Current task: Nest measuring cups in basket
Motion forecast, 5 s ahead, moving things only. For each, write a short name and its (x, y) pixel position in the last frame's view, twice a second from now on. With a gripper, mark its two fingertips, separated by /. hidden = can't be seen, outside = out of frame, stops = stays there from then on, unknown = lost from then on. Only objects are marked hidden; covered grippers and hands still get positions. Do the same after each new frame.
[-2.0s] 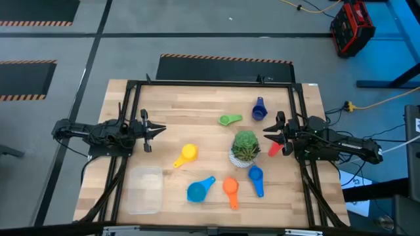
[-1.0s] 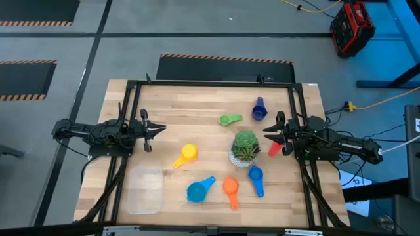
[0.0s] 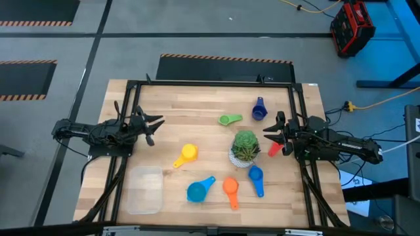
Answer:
robot's left gripper: (164, 117)/(165, 121) (163, 115)/(166, 123) (164, 115)/(167, 127) (162, 113)/(165, 123) (172, 112)/(175, 124) (179, 128)/(183, 137) (172, 151)/(180, 157) (171, 153)/(179, 160) (173, 158)/(181, 165) (176, 160)/(183, 167) (176, 161)/(183, 169)

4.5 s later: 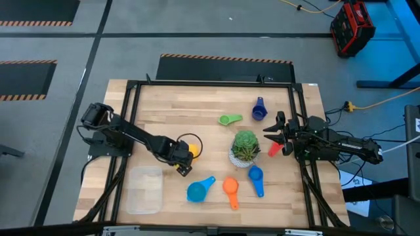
yellow measuring cup: (187, 155) (187, 155) (187, 155) (187, 155) (187, 155) (186, 154) (196, 152) (211, 153) (226, 148) (234, 126) (236, 119)
robot's left gripper: (176, 160)/(183, 167) (176, 161)/(183, 169) (176, 161)/(183, 169) (176, 161)/(182, 168) (176, 162)/(180, 167) (176, 162)/(180, 165) (186, 160)/(189, 164) (199, 160)/(201, 165) (213, 153)/(214, 158) (223, 135)/(224, 139) (224, 129)/(226, 133)
robot's right gripper: (264, 135)/(263, 131) (264, 135)/(263, 130) (264, 135)/(263, 130) (264, 135)/(263, 130) (264, 135)/(263, 130) (264, 135)/(263, 130) (264, 135)/(263, 130) (264, 134)/(264, 129) (270, 125)/(270, 120) (275, 120)/(276, 115) (262, 113)/(264, 108)

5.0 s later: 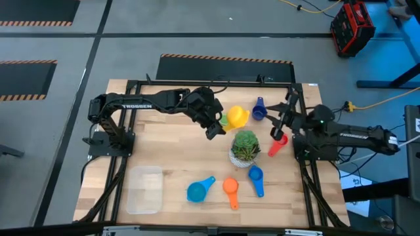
yellow measuring cup: (236, 119) (236, 118) (236, 116) (236, 115) (236, 114) (237, 117) (238, 109) (245, 89) (247, 87) (251, 81) (255, 77)
robot's left gripper: (224, 129)/(226, 133) (224, 129)/(226, 133) (226, 128)/(228, 131) (226, 128)/(228, 131) (226, 127)/(229, 131) (226, 126)/(229, 130) (222, 118)/(224, 123) (215, 110)/(216, 116) (222, 100)/(224, 106) (237, 85)/(240, 92) (247, 84)/(252, 90)
robot's right gripper: (262, 113)/(264, 108) (249, 117)/(250, 111) (244, 115)/(246, 110) (244, 112)/(245, 110) (244, 109)/(245, 108) (244, 109)/(244, 109) (246, 101)/(246, 101) (256, 85)/(256, 85) (257, 84)/(257, 84) (261, 78)/(261, 78) (263, 77)/(263, 77)

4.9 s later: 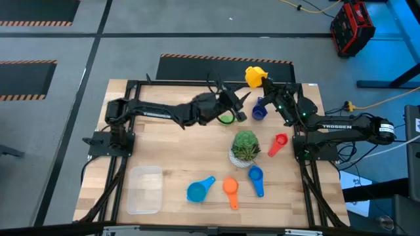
yellow measuring cup: (255, 77) (254, 76) (253, 76) (254, 76) (255, 76) (255, 76) (255, 77) (254, 76) (252, 75) (249, 74) (255, 89)
robot's left gripper: (247, 85)/(251, 91) (246, 80)/(251, 85) (247, 76)/(252, 81) (248, 75)/(252, 80) (252, 79)/(252, 79) (253, 80)/(253, 80) (253, 80)/(253, 80) (252, 80)/(253, 80) (252, 80)/(252, 80) (250, 77)/(250, 77) (254, 91)/(254, 91)
robot's right gripper: (263, 77)/(263, 77) (263, 76)/(263, 76) (263, 76)/(263, 76) (262, 76)/(262, 76) (262, 76)/(262, 76) (262, 76)/(262, 76) (262, 76)/(263, 76) (261, 75)/(261, 75) (256, 77)/(258, 75) (263, 84)/(265, 81) (274, 95)/(276, 92)

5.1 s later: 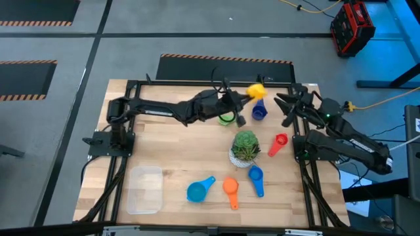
yellow measuring cup: (256, 92) (235, 140) (215, 167) (203, 190) (200, 190) stops
robot's left gripper: (255, 97)/(255, 97) (234, 136)/(234, 136) (217, 162)/(217, 162) (207, 186)/(207, 186) (203, 189)/(203, 189) (199, 187)/(199, 187) (201, 188)/(201, 188) (203, 186)/(203, 187) (204, 182)/(204, 185) (200, 180)/(200, 183) (211, 174)/(210, 177)

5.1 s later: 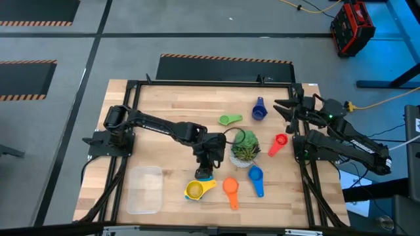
robot's left gripper: (212, 171)/(212, 175) (206, 148)/(206, 152) (202, 144)/(202, 148) (201, 146)/(202, 150) (199, 160)/(201, 164) (201, 166)/(202, 169) (202, 167)/(204, 171) (203, 171)/(204, 175) (203, 172)/(204, 176) (202, 170)/(203, 174) (206, 160)/(207, 164)
robot's right gripper: (273, 106)/(274, 101) (280, 118)/(278, 112) (263, 134)/(261, 129) (241, 165)/(239, 160) (227, 191)/(224, 186) (216, 199)/(214, 195) (214, 201)/(212, 197) (213, 193)/(211, 189) (211, 187)/(209, 182) (214, 189)/(212, 184) (231, 165)/(229, 159)

